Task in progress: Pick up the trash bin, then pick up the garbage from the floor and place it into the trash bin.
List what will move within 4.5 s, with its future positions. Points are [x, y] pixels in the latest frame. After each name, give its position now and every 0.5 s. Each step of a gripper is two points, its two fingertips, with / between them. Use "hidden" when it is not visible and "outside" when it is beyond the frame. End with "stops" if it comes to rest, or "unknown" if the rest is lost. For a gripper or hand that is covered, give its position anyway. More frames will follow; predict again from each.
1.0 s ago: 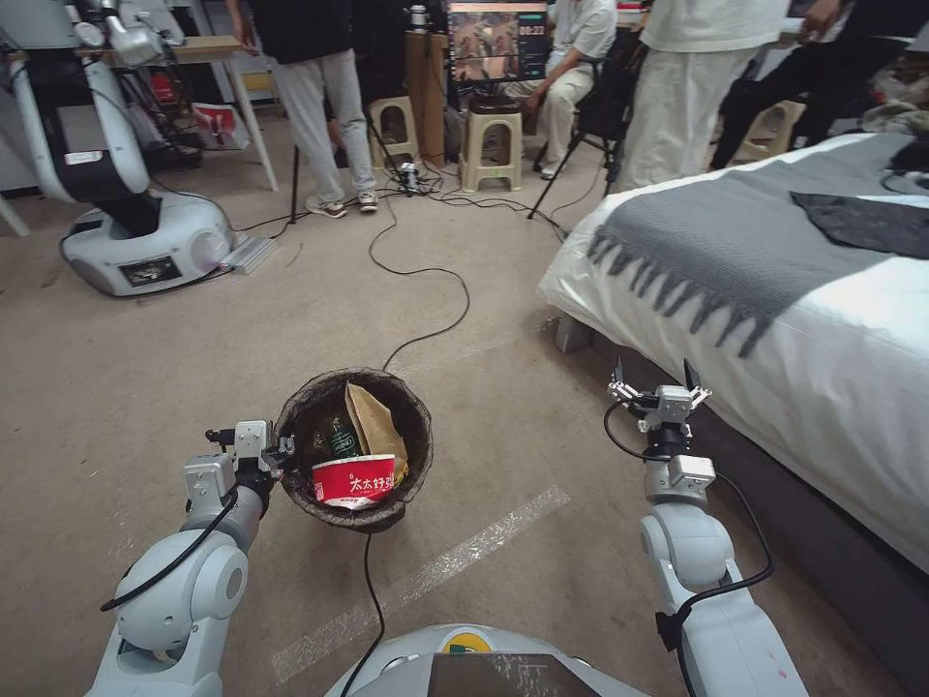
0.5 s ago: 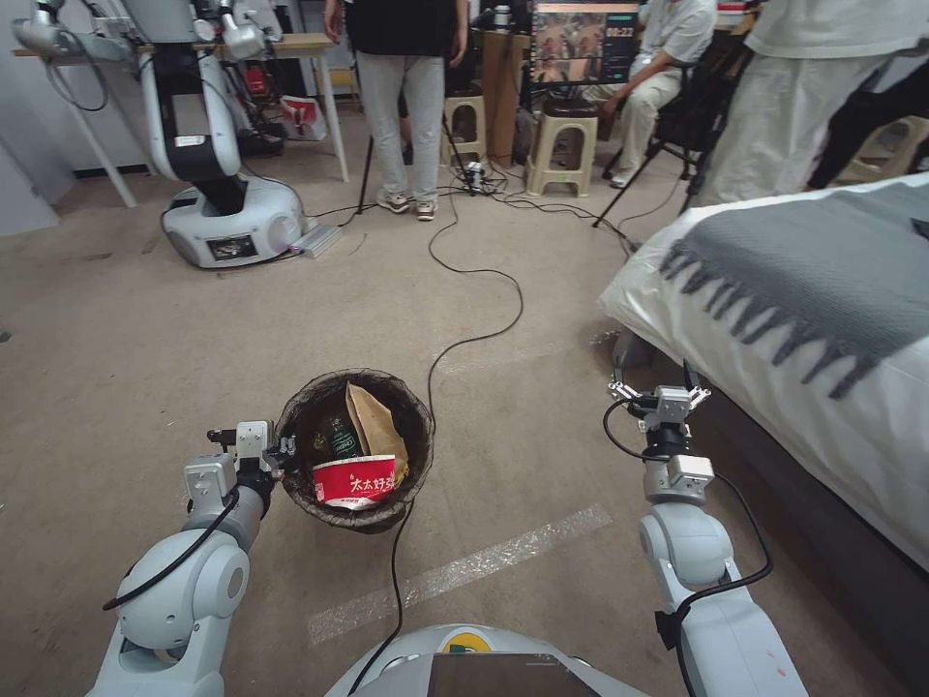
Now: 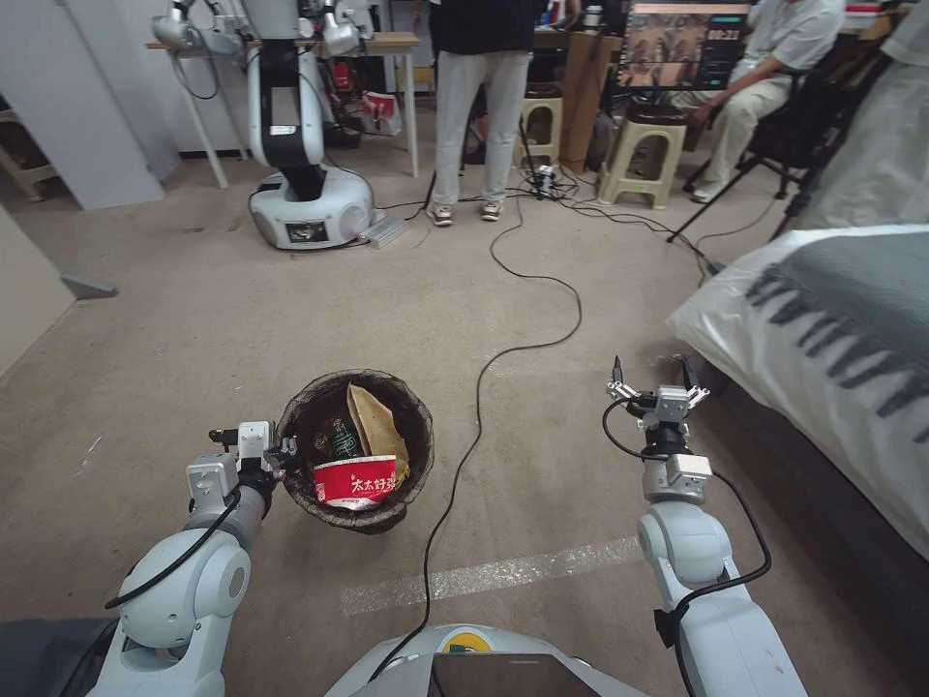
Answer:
trash bin with dark liner: [357, 450] [364, 450] [372, 455] [379, 461] [386, 466] [384, 466] [381, 466] stops
robot's left gripper: [296, 421]/[296, 421] [304, 418]/[304, 418] [316, 414]/[316, 414] [337, 417]/[337, 417] [336, 435]/[337, 435] [336, 440]/[348, 438] [322, 433]/[360, 428] [283, 375]/[347, 376] [224, 373]/[298, 371] [212, 456]/[281, 449]
robot's right gripper: [684, 359]/[619, 355] [681, 361]/[616, 358] [678, 363]/[615, 360] [669, 366]/[606, 363] [654, 366]/[593, 365] [651, 369]/[591, 368] [649, 371]/[589, 370] [659, 371]/[598, 368] [704, 392]/[633, 381] [705, 423]/[634, 411]

